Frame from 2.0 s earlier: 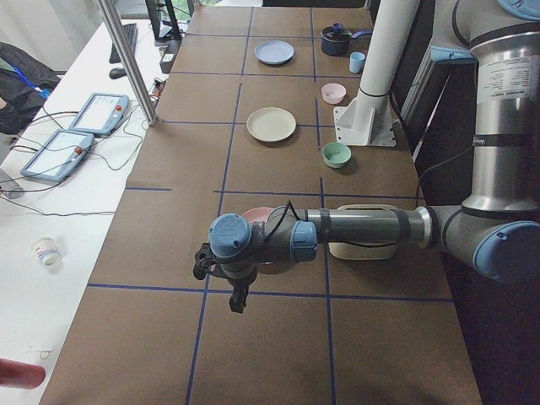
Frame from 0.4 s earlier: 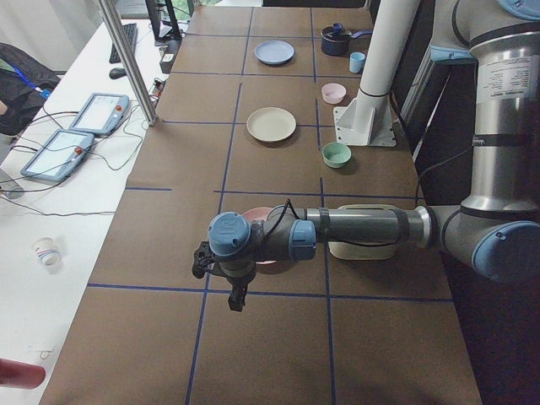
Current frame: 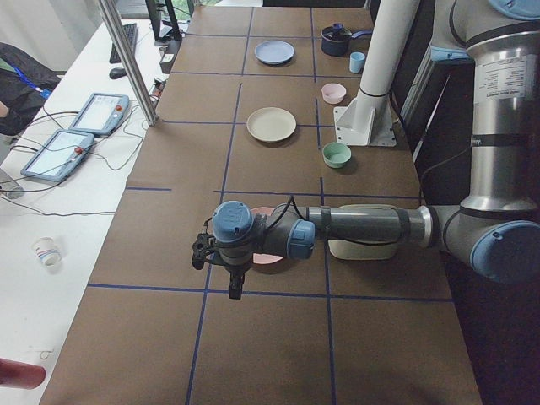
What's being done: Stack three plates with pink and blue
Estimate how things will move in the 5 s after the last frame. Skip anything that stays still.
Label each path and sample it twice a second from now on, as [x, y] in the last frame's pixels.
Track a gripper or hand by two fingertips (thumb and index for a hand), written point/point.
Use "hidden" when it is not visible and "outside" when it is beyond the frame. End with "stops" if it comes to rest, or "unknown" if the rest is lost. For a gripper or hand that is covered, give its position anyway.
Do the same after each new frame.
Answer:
pink plate: [265, 235] [265, 235] [265, 235] [265, 234] [264, 233] [258, 217] [246, 188] [235, 158] [248, 124] [257, 122] [264, 123]
human hand: outside outside outside outside [4, 51]/[0, 57] [4, 47]/[0, 51] [3, 41]/[0, 41] [3, 35]/[0, 31] outside outside outside
robot's left gripper: [239, 292]/[243, 262] [247, 274]/[248, 247] [255, 271]/[255, 246] [262, 274]/[261, 250] [264, 271]/[264, 256] [265, 255]/[265, 253] [252, 235]/[252, 233] [243, 182]/[243, 181] [260, 142]/[259, 141] [281, 128]/[280, 127] [285, 130]/[282, 125]
robot's right gripper: outside outside outside outside outside outside outside [265, 4]/outside [264, 12]/[265, 7] [264, 17]/[266, 12] [265, 23]/[266, 17]

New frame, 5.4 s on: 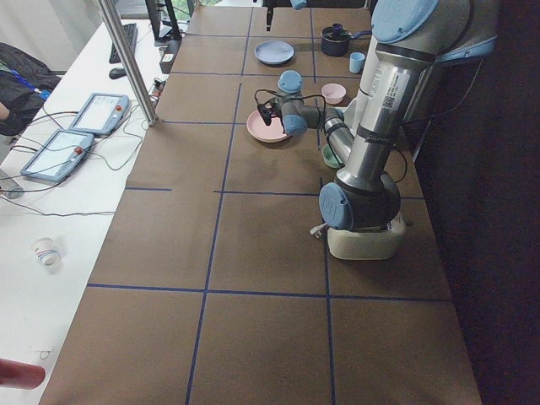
blue plate: [274, 52] [274, 52] [274, 52] [274, 52] [273, 51] [272, 50] [270, 48] [258, 45] [250, 55] [246, 71] [258, 90]
robot's left gripper: [285, 132]/[276, 115] [285, 127]/[275, 110] [280, 128]/[271, 110] [278, 129]/[270, 111] [278, 128]/[270, 110] [278, 128]/[269, 110] [275, 127]/[266, 109] [266, 138]/[261, 120] [251, 161]/[252, 142] [239, 193]/[244, 172] [230, 215]/[237, 193]
robot's right gripper: [268, 29]/[269, 23] [273, 41]/[274, 35] [275, 45]/[275, 39] [276, 44]/[276, 39] [276, 44]/[277, 41] [275, 41]/[275, 41] [271, 36]/[271, 36] [261, 33]/[261, 33] [251, 39]/[251, 39] [252, 63]/[252, 63] [266, 87]/[266, 87]

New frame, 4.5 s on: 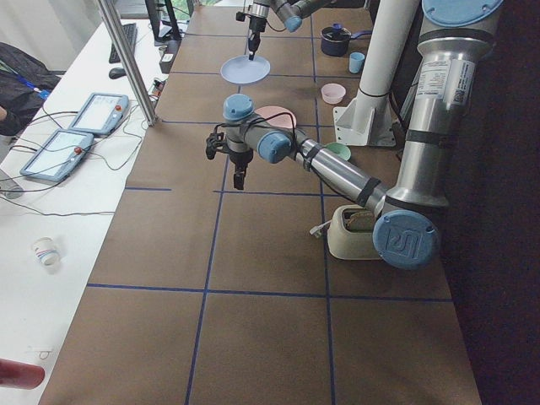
blue plate: [245, 69] [257, 89] [268, 108] [270, 116] [271, 122] stops
robot's left gripper: [240, 191]/[245, 170] [231, 214]/[237, 192] [230, 225]/[237, 203] [229, 243]/[237, 219] [229, 254]/[238, 229] [228, 264]/[237, 238] [227, 298]/[237, 268] [232, 305]/[241, 275] stops
robot's right gripper: [251, 61]/[251, 60] [265, 86]/[265, 86] [272, 94]/[273, 94] [276, 97]/[276, 97] [275, 97]/[276, 95] [267, 81]/[270, 74] [257, 47]/[257, 40] [256, 20]/[254, 14] [265, 6]/[263, 1] [270, 6]/[269, 1] [269, 4]/outside

